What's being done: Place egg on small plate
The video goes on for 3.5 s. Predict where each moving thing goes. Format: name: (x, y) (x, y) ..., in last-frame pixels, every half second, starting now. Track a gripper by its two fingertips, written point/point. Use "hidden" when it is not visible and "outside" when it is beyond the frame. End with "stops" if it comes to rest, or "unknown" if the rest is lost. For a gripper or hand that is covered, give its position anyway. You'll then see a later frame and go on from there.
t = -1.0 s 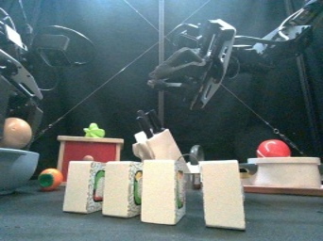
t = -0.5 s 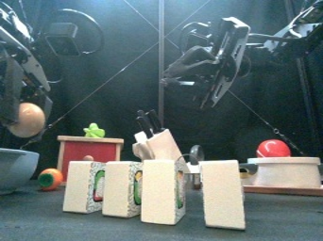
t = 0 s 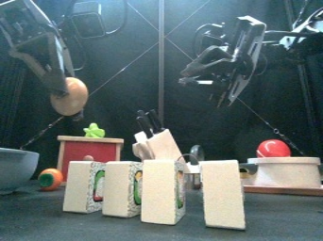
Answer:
brown egg: (69, 97) (108, 137) (119, 152) (120, 157) (122, 159) (125, 159) (127, 158) (125, 165)
left gripper: (61, 95)/(78, 119) (105, 143)/(112, 153) (115, 162)/(121, 167) (116, 167)/(123, 171) (117, 170)/(125, 174) (120, 169)/(127, 173) (122, 168)/(129, 172) (120, 171)/(128, 173)
right gripper: (181, 73)/(179, 82) (190, 78)/(188, 86) (194, 86)/(193, 93) (195, 88)/(194, 95) stops

